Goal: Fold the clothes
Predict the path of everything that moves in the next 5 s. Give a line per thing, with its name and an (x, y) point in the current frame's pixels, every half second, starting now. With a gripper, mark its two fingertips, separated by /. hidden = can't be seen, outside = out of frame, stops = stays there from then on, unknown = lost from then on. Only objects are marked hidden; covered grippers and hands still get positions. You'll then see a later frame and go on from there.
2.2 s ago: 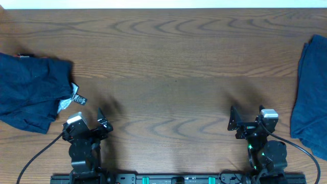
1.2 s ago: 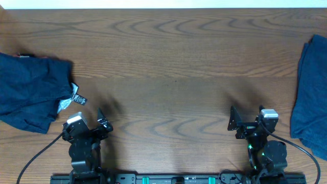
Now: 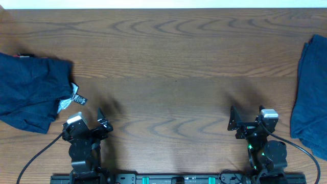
robot's left gripper: (74, 118)/(99, 109) (74, 118)/(99, 109) (74, 118)/(99, 109) (74, 118)/(99, 109) (75, 118)/(100, 108) (81, 117)/(105, 109) (89, 103)/(113, 96) (94, 99)/(118, 94) (96, 101)/(119, 95) (100, 101)/(123, 97) (100, 101)/(123, 97)
robot's right gripper: (233, 107)/(259, 106) (233, 107)/(259, 106) (233, 107)/(259, 106) (233, 107)/(259, 106) (224, 111)/(249, 105) (215, 102)/(238, 96) (201, 92)/(222, 88) (202, 95)/(223, 92) (216, 81)/(239, 81) (268, 67)/(292, 79) (284, 84)/(303, 97)

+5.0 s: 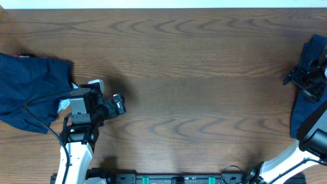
dark blue shorts: (314, 96) (314, 96) (314, 96) (313, 96) (310, 96) (307, 96) (237, 86) (176, 71) (162, 71) (171, 73) (179, 75)
robot's right gripper: (284, 84)/(303, 97) (289, 93)/(305, 107) (295, 96)/(304, 105) (295, 96)/(303, 104) (295, 103)/(295, 103) (287, 90)/(287, 90) (236, 40)/(236, 40) (185, 11)/(185, 11) (209, 43)/(209, 43) (243, 70)/(243, 70) (239, 84)/(250, 86)

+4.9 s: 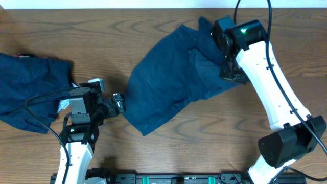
dark blue shorts: (179, 75) (181, 76) (183, 77) (181, 76) (170, 71) (160, 65) (146, 65) (142, 65) (142, 65) (142, 65) (143, 72)
robot's left gripper: (100, 99)/(123, 95) (100, 99)/(123, 95) (114, 107)/(133, 103) (123, 123)/(139, 112) (133, 106)/(134, 105) (102, 66)/(102, 66) (84, 51)/(100, 38) (150, 78)/(169, 74) (156, 93)/(176, 90) (177, 106)/(177, 106) (166, 116)/(167, 116)
robot's right gripper: (242, 82)/(243, 82) (238, 95)/(259, 100) (219, 53)/(247, 60) (220, 35)/(251, 41) (223, 39)/(248, 43) (223, 41)/(247, 44) (221, 43)/(250, 46) (233, 39)/(263, 44) (243, 37)/(270, 44) stops

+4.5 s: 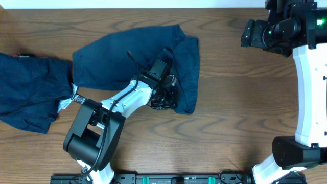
dark blue shorts: (142, 65) (143, 72) (145, 79) (143, 94) (143, 95) (143, 95) (143, 95) (143, 95) (143, 95) (161, 90) (184, 83)
robot's left gripper: (177, 106)/(177, 106) (166, 116)/(167, 116) (138, 128)/(138, 128) (112, 148)/(132, 142) (112, 137)/(134, 129) (111, 136)/(133, 128) (109, 136)/(132, 128) (109, 137)/(132, 129) (109, 137)/(132, 129) (110, 136)/(133, 128) (112, 133)/(134, 125)
robot's right gripper: (242, 39)/(267, 44) (241, 38)/(268, 43) (241, 37)/(268, 41) (236, 43)/(264, 47) (200, 79)/(222, 78) (193, 103)/(208, 102) (186, 102)/(199, 102) (186, 93)/(200, 93) (185, 99)/(185, 99) (222, 89)/(222, 89) (247, 89)/(247, 89)

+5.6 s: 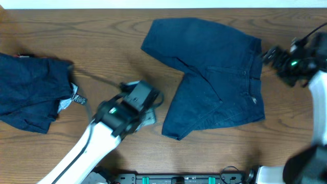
dark blue shorts: (211, 76) (211, 76) (211, 76) (211, 76) (211, 76) (212, 76) (212, 76) (210, 75) (204, 73) (198, 72) (198, 72)
robot's left gripper: (132, 115)/(150, 112) (162, 105)/(178, 106) (191, 103)/(206, 109) (198, 110)/(212, 115) (196, 113)/(209, 118) (201, 117)/(201, 117) (198, 107)/(199, 107) (176, 92)/(176, 92) (139, 79)/(140, 79) (130, 80)/(136, 78) (156, 101)/(171, 102)
robot's right gripper: (259, 56)/(275, 72) (274, 47)/(297, 61) (269, 48)/(292, 60) (269, 48)/(293, 57) (269, 48)/(293, 57) (269, 48)/(293, 57) (269, 48)/(293, 57) (268, 50)/(292, 59) (269, 52)/(293, 61) (268, 52)/(292, 62) (267, 55)/(292, 64)

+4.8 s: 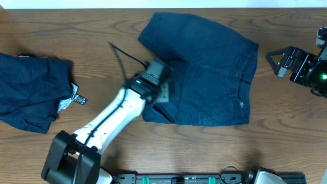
dark blue shorts: (198, 72) (198, 72) (198, 72) (198, 72) (198, 72) (198, 71) (198, 71) (194, 71) (188, 71) (180, 72) (174, 74)
robot's left gripper: (152, 92)/(167, 93) (157, 107)/(173, 107) (162, 104)/(177, 104) (158, 108)/(174, 108) (157, 97)/(174, 96) (157, 98)/(171, 97) (164, 95)/(164, 95) (163, 80)/(164, 80) (151, 80)/(153, 80) (137, 69)/(138, 69) (98, 63)/(114, 56)
robot's right gripper: (268, 55)/(292, 64) (267, 55)/(292, 64) (268, 55)/(292, 64) (267, 56)/(292, 64) (267, 57)/(292, 65) (267, 58)/(292, 66) (267, 58)/(292, 66) (267, 57)/(292, 65) (267, 57)/(292, 65) (267, 58)/(292, 66) (266, 61)/(290, 69)

